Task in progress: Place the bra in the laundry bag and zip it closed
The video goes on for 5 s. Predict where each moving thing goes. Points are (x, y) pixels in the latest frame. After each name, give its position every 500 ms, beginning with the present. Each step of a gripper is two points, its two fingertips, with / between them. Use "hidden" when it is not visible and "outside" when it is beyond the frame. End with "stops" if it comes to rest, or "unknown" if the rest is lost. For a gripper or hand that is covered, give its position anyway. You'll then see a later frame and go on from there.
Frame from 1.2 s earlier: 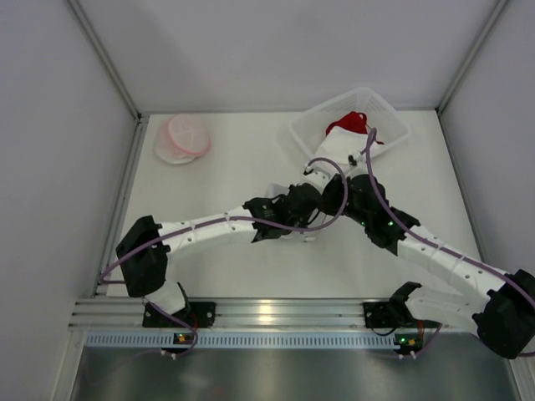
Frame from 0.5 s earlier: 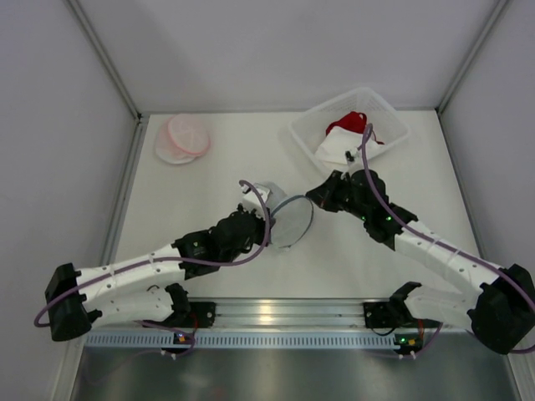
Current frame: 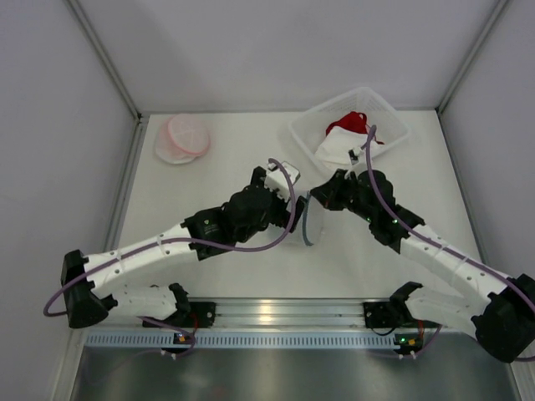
white mesh laundry bag with blue trim: (297, 217) (299, 217) (296, 218) (298, 218) (301, 217) (305, 216) (308, 216) (309, 218) (289, 209) (267, 177) (214, 148)
robot's left gripper: (277, 188)/(304, 207) (301, 200)/(320, 214) (292, 213)/(292, 213) (279, 223)/(282, 225) (280, 185)/(308, 203) (295, 185)/(321, 204) (307, 193)/(325, 208) (295, 211)/(295, 211) (274, 209)/(274, 209) (256, 163)/(256, 163) (199, 133)/(199, 133)
robot's right gripper: (312, 190)/(312, 190) (318, 191)/(318, 191) (323, 193)/(323, 193) (320, 196)/(320, 196) (321, 190)/(321, 190) (325, 190)/(325, 190) (328, 189)/(328, 189) (329, 191)/(329, 191) (329, 193)/(329, 193) (321, 166)/(346, 169) (328, 185)/(354, 189)

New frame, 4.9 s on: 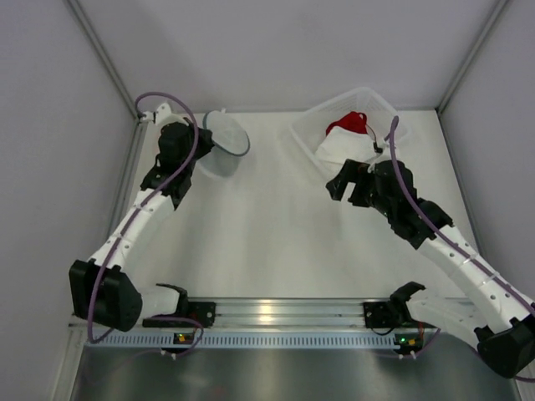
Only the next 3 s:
white mesh laundry bag with blue trim: (222, 144) (175, 168) (184, 170) (170, 180) (170, 176) stops
robot's left gripper: (208, 131)/(208, 131) (160, 145)/(160, 145) (167, 158)/(167, 158) (147, 182)/(147, 182) (136, 179)/(147, 167) (106, 134)/(131, 120) (167, 168)/(199, 170)
robot's right gripper: (329, 183)/(355, 188) (323, 189)/(350, 192) (321, 190)/(348, 193) (327, 179)/(355, 184) (337, 161)/(365, 167) (350, 140)/(380, 144) (365, 153)/(396, 154)

